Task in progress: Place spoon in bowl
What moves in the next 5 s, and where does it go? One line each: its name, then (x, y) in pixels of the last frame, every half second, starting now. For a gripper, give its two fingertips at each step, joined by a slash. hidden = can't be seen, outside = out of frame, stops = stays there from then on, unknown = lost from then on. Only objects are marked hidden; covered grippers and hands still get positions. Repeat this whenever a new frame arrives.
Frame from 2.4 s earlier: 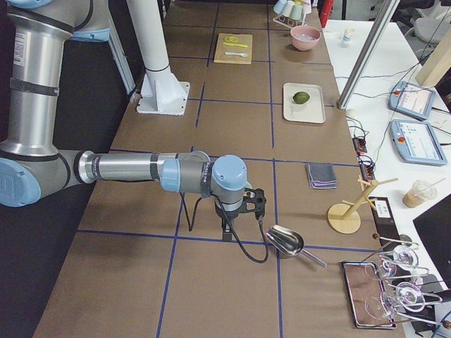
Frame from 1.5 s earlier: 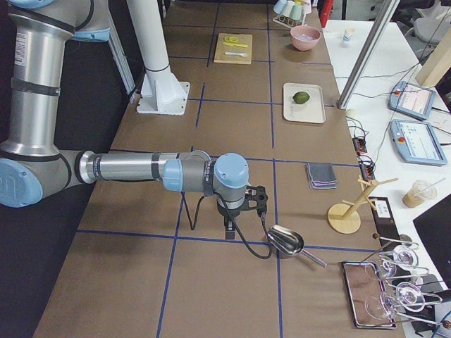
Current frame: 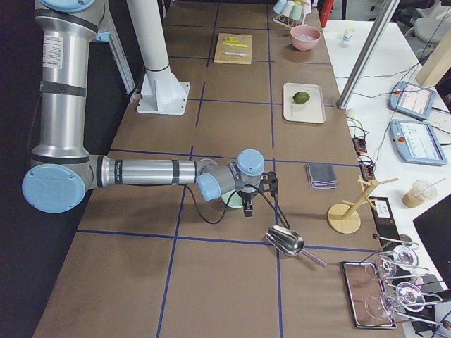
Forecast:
light green bowl: (237, 194) (237, 194) (237, 194) (238, 190) (246, 170) (254, 151) (255, 127) (250, 103) (247, 96) stops
robot's right gripper: (244, 192)/(247, 213) (238, 195)/(241, 214) (236, 198)/(238, 214) (237, 205)/(237, 207) (240, 193)/(241, 194) (253, 159)/(253, 160) (253, 120)/(253, 121) (246, 104)/(246, 105) (243, 105)/(243, 106) (241, 102)/(241, 103) (244, 98)/(242, 104)

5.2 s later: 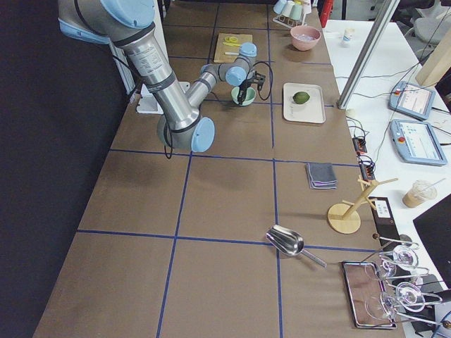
robot's left gripper: outside outside outside outside (257, 9)/(253, 14) (248, 30)/(245, 37) (244, 39)/(242, 46) (241, 49)/(239, 56) (239, 53)/(238, 57) stops
robot's right gripper: (250, 91)/(247, 102) (273, 96)/(270, 110) (284, 145)/(289, 163) (258, 203)/(266, 226) (242, 209)/(245, 233) stops

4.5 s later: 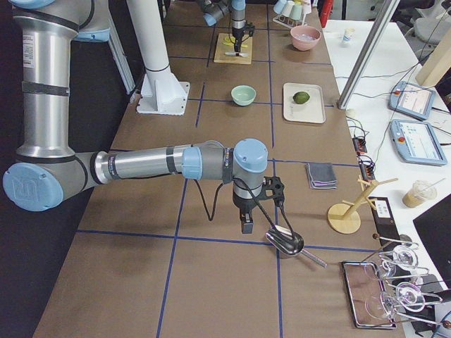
white spoon: (237, 54) (237, 54) (237, 54) (237, 54) (235, 57) (234, 60) (235, 68) (237, 79) (239, 89) (239, 92) (238, 93)
robot's left gripper: (239, 53)/(238, 57) (239, 53)/(237, 57) (238, 54)/(238, 56) (238, 54)/(238, 56) (237, 53)/(237, 54) (237, 60)/(236, 61) (236, 73)/(235, 74) (240, 87)/(240, 89) (242, 90)/(240, 93) (245, 82)/(240, 91) (253, 62)/(247, 69)

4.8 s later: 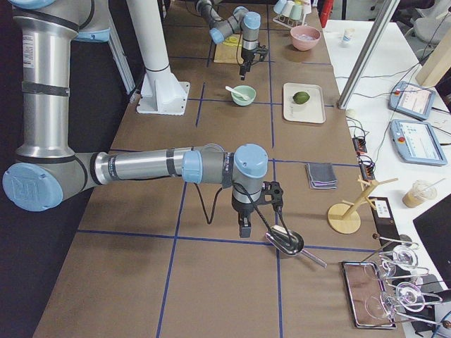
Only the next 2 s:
robot's left gripper: (248, 73)/(243, 81) (259, 45)/(253, 51) (263, 14)/(258, 19) (256, 0)/(253, 6) outside/(252, 1)

